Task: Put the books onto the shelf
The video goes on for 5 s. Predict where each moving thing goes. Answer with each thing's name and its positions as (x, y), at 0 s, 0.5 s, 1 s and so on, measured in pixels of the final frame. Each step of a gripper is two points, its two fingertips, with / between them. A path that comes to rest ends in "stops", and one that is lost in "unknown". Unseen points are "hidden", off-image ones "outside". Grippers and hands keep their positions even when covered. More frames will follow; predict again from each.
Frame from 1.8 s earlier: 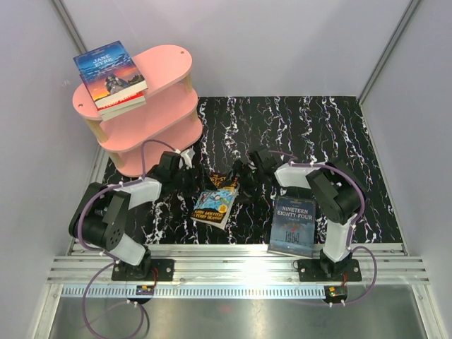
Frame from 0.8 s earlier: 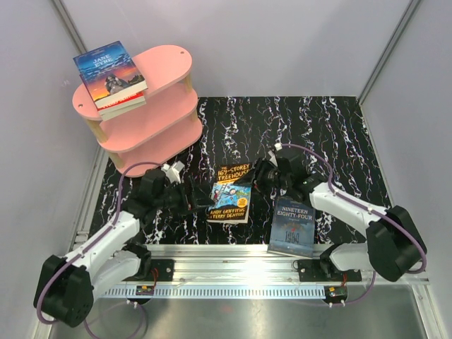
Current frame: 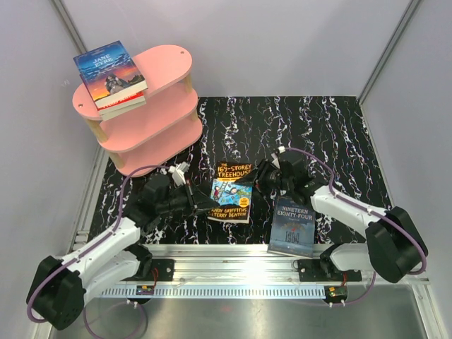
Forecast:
169-Storey Treehouse book: (231, 192) (209, 172) (181, 147) (153, 134) (145, 130) (148, 123) (154, 115) stops
robot's left gripper: (218, 206)/(219, 205) (203, 188)/(204, 187) (173, 152)/(174, 151) (152, 147)/(153, 145) (149, 146)/(149, 143) (163, 137)/(157, 118) (181, 114)/(175, 94) (179, 124)/(174, 105) (187, 136)/(194, 118) (223, 190)/(238, 181) (261, 214)/(275, 211)
robot's right gripper: (236, 182)/(239, 187) (235, 151)/(249, 166) (256, 148)/(272, 161) (258, 162)/(274, 175) (257, 167)/(273, 180) (259, 172)/(276, 185) (259, 174)/(277, 186) (259, 174)/(278, 184) (270, 178)/(291, 188) (289, 200)/(310, 213) (302, 210)/(321, 228)

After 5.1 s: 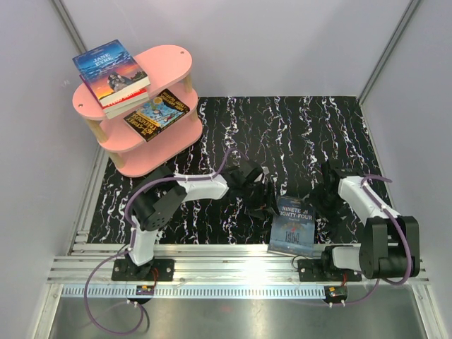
blue Nineteen Eighty-Four book: (292, 226) (285, 222) (264, 210) (261, 208) (262, 205) (265, 203) (265, 203) (265, 203) (265, 206) (265, 206) (269, 204)
robot's left gripper: (265, 217)/(279, 214) (265, 218)/(279, 217) (242, 216)/(256, 213) (239, 219)/(254, 215) (243, 212)/(257, 208) (241, 208)/(255, 204) (239, 210)/(252, 205) (241, 206)/(255, 202) (242, 205)/(255, 202) (241, 207)/(255, 203) (247, 213)/(260, 210)
robot's right gripper: (304, 212)/(321, 230) (294, 209)/(306, 226) (276, 195)/(277, 196) (268, 190)/(268, 190) (263, 210)/(269, 218) (274, 213)/(283, 221) (277, 206)/(289, 218) (275, 194)/(285, 209) (279, 186)/(287, 203) (276, 196)/(288, 212) (275, 187)/(286, 202)

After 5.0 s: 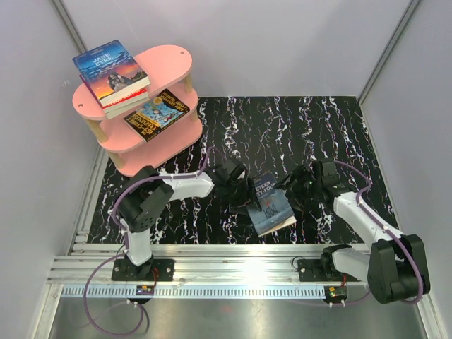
blue Nineteen Eighty-Four book: (269, 204) (271, 203) (273, 205) (275, 198) (276, 192) (275, 196) (275, 197) (267, 187) (244, 170) (220, 153) (194, 135)
robot's left gripper: (249, 213)/(261, 210) (252, 213)/(264, 209) (238, 213)/(251, 207) (249, 203)/(257, 195) (255, 201)/(261, 192) (258, 199)/(261, 191) (259, 199)/(260, 196) (245, 188)/(247, 186) (222, 183)/(224, 182) (210, 146)/(212, 145) (180, 134)/(181, 132)
robot's right gripper: (274, 187)/(285, 202) (277, 198)/(282, 203) (282, 202)/(282, 202) (273, 194)/(273, 194) (268, 175)/(268, 175) (269, 194)/(269, 194) (270, 202)/(271, 205) (278, 197)/(295, 214) (273, 207)/(289, 224) (271, 209)/(287, 227) (272, 212)/(289, 229)

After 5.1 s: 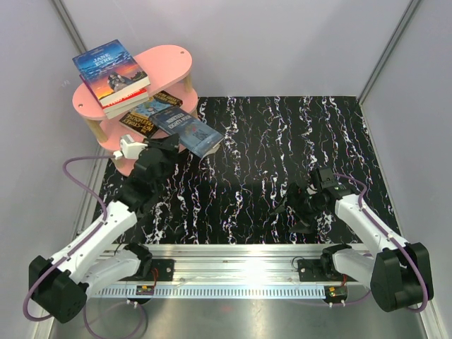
169-Storey Treehouse book: (151, 114) (148, 113) (145, 112) (142, 113) (142, 115) (144, 112) stops
blue Nineteen Eighty-Four book: (187, 131) (171, 124) (153, 119) (135, 117) (137, 112) (150, 115) (154, 113) stops
robot's left gripper: (175, 136)/(176, 134) (162, 130)/(162, 128) (147, 134)/(146, 133) (127, 131)/(126, 130) (131, 124)/(131, 122) (147, 132)/(147, 129) (153, 129)/(150, 119) (157, 126)/(151, 106) (158, 132)/(156, 110) (152, 136)/(152, 114) (119, 153)/(127, 130)
robot's right gripper: (272, 214)/(289, 230) (273, 217)/(291, 232) (273, 218)/(291, 233) (272, 218)/(290, 233) (270, 216)/(287, 231) (269, 216)/(287, 232) (269, 212)/(287, 227) (266, 199)/(284, 213) (254, 159)/(264, 169) (206, 148)/(206, 148) (189, 141)/(189, 141)

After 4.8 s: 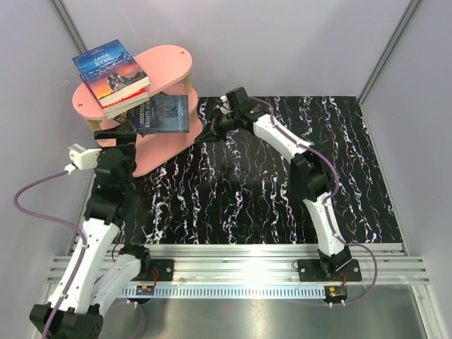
blue Nineteen Eighty-Four book: (158, 114) (152, 111) (148, 108) stops
robot's left gripper: (125, 145)/(127, 122) (113, 169)/(123, 146) (117, 180)/(130, 158) (119, 189)/(133, 167) (122, 190)/(137, 168) (124, 190)/(139, 169) (124, 192)/(138, 170) (125, 190)/(141, 169) (125, 188)/(141, 167) (122, 194)/(137, 173) (115, 187)/(138, 174)
robot's right gripper: (196, 142)/(196, 142) (177, 133)/(177, 133) (172, 124)/(172, 124) (171, 110)/(171, 111) (172, 104)/(172, 104) (172, 105)/(172, 105) (177, 104)/(177, 104) (178, 102)/(178, 102) (180, 86)/(181, 99) (211, 123)/(219, 135) (283, 150)/(301, 153)

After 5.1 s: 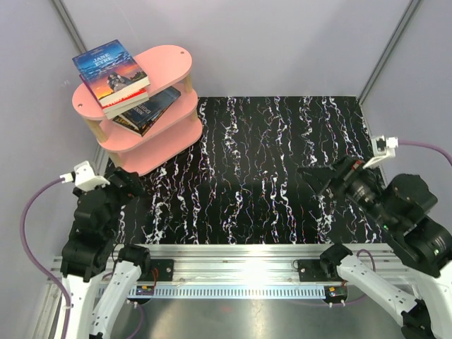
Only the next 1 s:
robot's right gripper: (299, 166)/(317, 167) (308, 190)/(329, 190) (304, 195)/(323, 194)

